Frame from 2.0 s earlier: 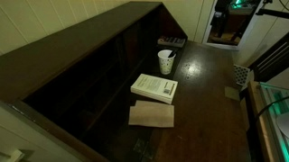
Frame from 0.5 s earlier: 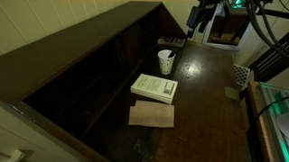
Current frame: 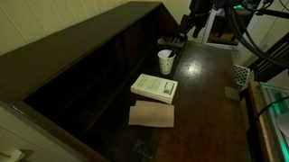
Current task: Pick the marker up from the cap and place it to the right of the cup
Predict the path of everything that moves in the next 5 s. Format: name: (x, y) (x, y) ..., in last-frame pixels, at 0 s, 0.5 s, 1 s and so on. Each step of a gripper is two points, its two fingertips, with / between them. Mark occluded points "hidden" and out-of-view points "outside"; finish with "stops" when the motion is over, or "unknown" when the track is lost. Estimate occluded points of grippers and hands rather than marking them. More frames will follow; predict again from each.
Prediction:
gripper: (194, 37)/(182, 41) (188, 42)/(176, 44) (185, 45)/(172, 45) (181, 48)/(172, 48) (181, 51)/(173, 51) (180, 52)/(174, 52) (180, 52)/(174, 52) (178, 49)/(170, 49) (177, 50)/(170, 50) (176, 52)/(171, 52) (175, 51)/(171, 51)

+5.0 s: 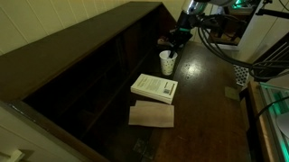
marker with black cap: (169, 59) (165, 56) (160, 46) (163, 38) (169, 32) (171, 31) (170, 33) (169, 45) (168, 53) (168, 58) (168, 60)
white patterned paper cup: (168, 63) (165, 63) (160, 62) stops
gripper: (175, 51)/(171, 51) (171, 47)/(168, 46) (168, 36)/(164, 35) (171, 28)/(167, 26) (176, 18)/(173, 17) (178, 19)/(175, 19) (177, 22)/(174, 22) (175, 35)/(173, 35) (174, 43)/(172, 43) (176, 44)/(171, 46) (179, 42)/(170, 45)

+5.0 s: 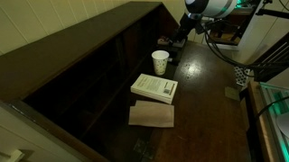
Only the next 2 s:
gripper: (179, 42)/(170, 45) (179, 36)/(170, 39) (186, 31)/(179, 34) (195, 21)/(188, 24) (198, 14)/(192, 17)

